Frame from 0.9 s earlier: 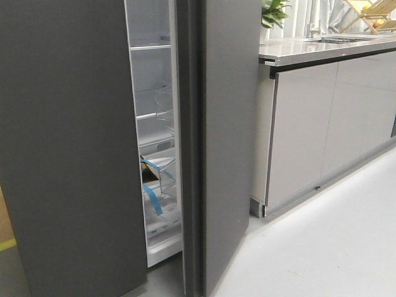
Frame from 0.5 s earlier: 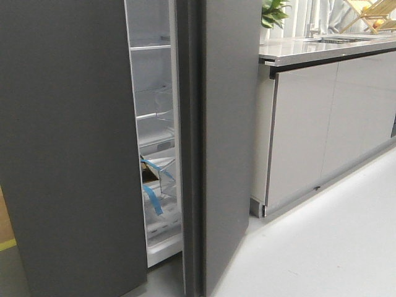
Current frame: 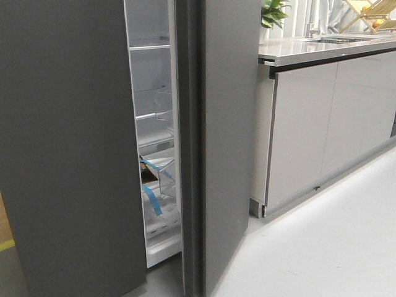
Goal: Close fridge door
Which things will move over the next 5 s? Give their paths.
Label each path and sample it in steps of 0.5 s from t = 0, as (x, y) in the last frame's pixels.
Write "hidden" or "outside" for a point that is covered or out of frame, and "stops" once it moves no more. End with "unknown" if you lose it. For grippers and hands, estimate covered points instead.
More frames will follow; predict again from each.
dark gray fridge door: (215, 135) (213, 138) (213, 142) (219, 143) (220, 143) (215, 143) (210, 143) stops

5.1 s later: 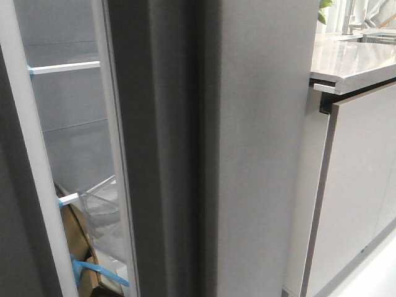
dark gray fridge door: (207, 143) (207, 143) (202, 143) (186, 142) (168, 142) (164, 142) stops

